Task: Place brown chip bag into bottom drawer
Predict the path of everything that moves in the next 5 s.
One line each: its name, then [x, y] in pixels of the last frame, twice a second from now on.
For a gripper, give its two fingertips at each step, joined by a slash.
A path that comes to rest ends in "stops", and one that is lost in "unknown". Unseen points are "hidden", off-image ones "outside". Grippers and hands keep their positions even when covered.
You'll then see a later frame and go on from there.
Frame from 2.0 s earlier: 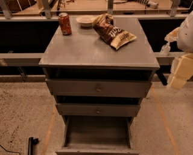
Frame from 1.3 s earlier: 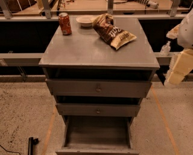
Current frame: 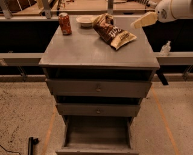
brown chip bag: [112, 31] [112, 31] [112, 31] [112, 32] [112, 32] [112, 32] [112, 33] [114, 30] [113, 33] [114, 35] [114, 36]
robot gripper: [132, 26]/[140, 21] [128, 28]/[136, 22] [117, 33]/[125, 26] [108, 35]/[117, 27] [103, 38]/[112, 29] [109, 36]/[116, 30] [116, 33]/[119, 30] [119, 29]/[122, 27] [119, 32]/[121, 29] [120, 33]/[122, 31] [120, 35]/[123, 32]

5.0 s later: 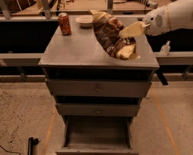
brown chip bag: [114, 36] [116, 65] [118, 94] [114, 124] [112, 122] [111, 123] [109, 124] [109, 125] [108, 125] [107, 129] [104, 132]
robot gripper: [120, 35]/[123, 32] [120, 62]/[123, 59] [121, 90]/[123, 86] [115, 121]/[117, 117] [114, 119]/[116, 116] [111, 121]/[113, 118] [109, 123]/[110, 120] [106, 127]/[108, 124] [105, 127]/[107, 124] [105, 127]/[110, 129] [104, 124]/[111, 130]

